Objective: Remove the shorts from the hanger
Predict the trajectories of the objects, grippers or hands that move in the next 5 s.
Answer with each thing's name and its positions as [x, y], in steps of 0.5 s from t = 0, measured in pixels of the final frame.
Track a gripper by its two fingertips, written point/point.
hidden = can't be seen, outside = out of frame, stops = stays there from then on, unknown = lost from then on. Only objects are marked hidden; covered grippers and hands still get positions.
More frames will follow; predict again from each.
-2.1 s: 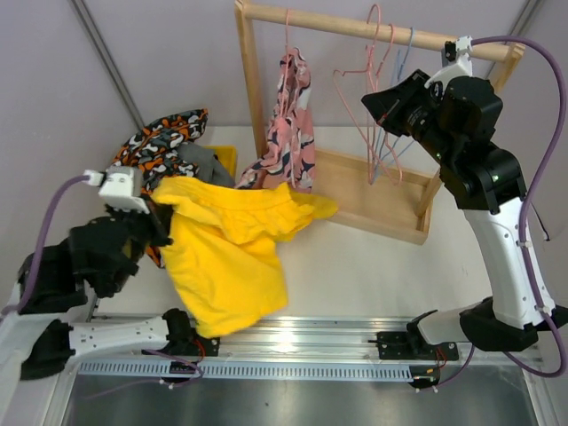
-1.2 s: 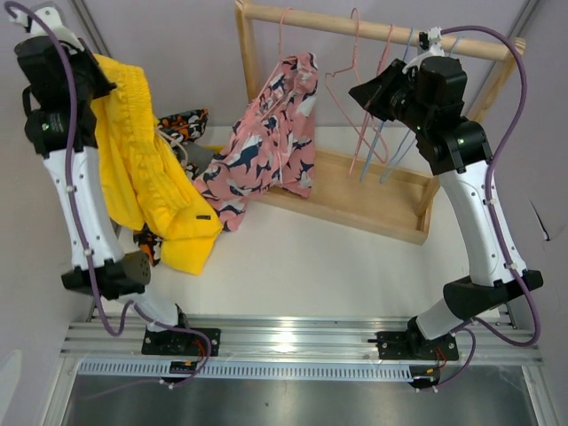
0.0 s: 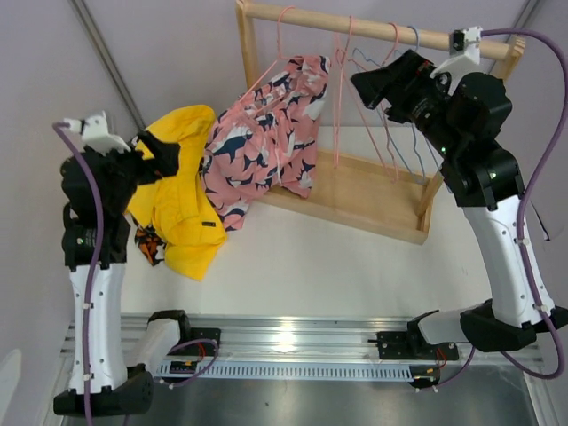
pink patterned shorts: [264, 144] [264, 144] [264, 144] [267, 143] [279, 137] [289, 127] [298, 135] [305, 138] [305, 138] [302, 149] [299, 167]
pink wire hanger: [275, 87] [275, 87] [276, 87] [279, 84] [284, 68] [291, 62] [302, 64] [307, 66] [309, 66] [315, 68] [315, 76]
pink wire hanger: [341, 93] [352, 96] [346, 91] [343, 86] [342, 83] [345, 83] [345, 87] stops
robot's left gripper: [144, 151]/[178, 144] [173, 215]/[202, 210] [175, 216]/[205, 212] [179, 216]/[208, 213] [198, 201]/[225, 211] [244, 174]/[269, 192] [269, 171]/[269, 171] [240, 186]/[262, 202] [257, 175]/[281, 189] [276, 209]/[276, 209] [270, 242]/[270, 242]
robot's right gripper: [354, 76]/[382, 87] [254, 80]/[283, 80] [248, 78]/[276, 82] [255, 78]/[261, 79] [268, 79]/[268, 79] [270, 77]/[270, 77] [285, 77]/[286, 77] [292, 74]/[293, 74] [292, 75]/[292, 75] [304, 70]/[304, 70] [305, 69]/[305, 69]

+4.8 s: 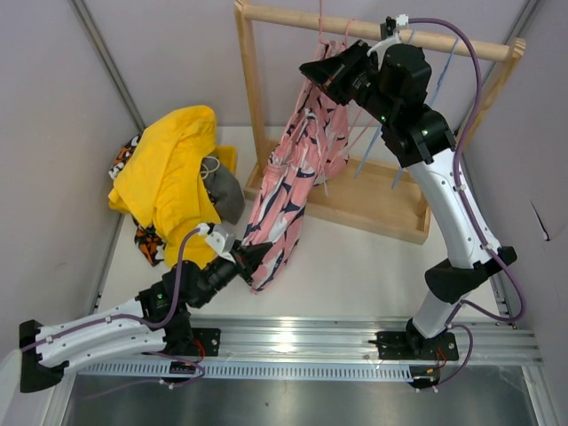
yellow shorts: [169, 182] [169, 182] [170, 186] [171, 193] [175, 208] [176, 221] stops
pink patterned shorts: [297, 170] [302, 162] [272, 168] [216, 140] [180, 158] [178, 182] [179, 186] stops
pink wire hanger: [320, 73] [302, 82] [292, 91] [290, 97] [295, 91] [300, 81] [300, 82] [299, 75] [303, 81] [311, 84] [308, 79]
robot's left gripper: [272, 243]/[272, 243] [279, 202]/[279, 202] [256, 138]/[256, 138] [161, 80]/[161, 80] [162, 79]/[177, 74] [176, 160]/[202, 149] [141, 137]/[174, 126] [130, 167]/[166, 161] [155, 210]/[187, 206] [165, 216]/[196, 212] [170, 216]/[200, 213]
robot's right gripper: [306, 66]/[306, 67] [290, 84]/[290, 85] [280, 94]/[280, 94] [281, 98]/[281, 98] [285, 93]/[285, 94] [293, 68]/[293, 69] [295, 73]/[301, 96] [316, 89]/[328, 116] [386, 188]/[405, 190] [411, 227]/[440, 231] [405, 229]/[435, 232]

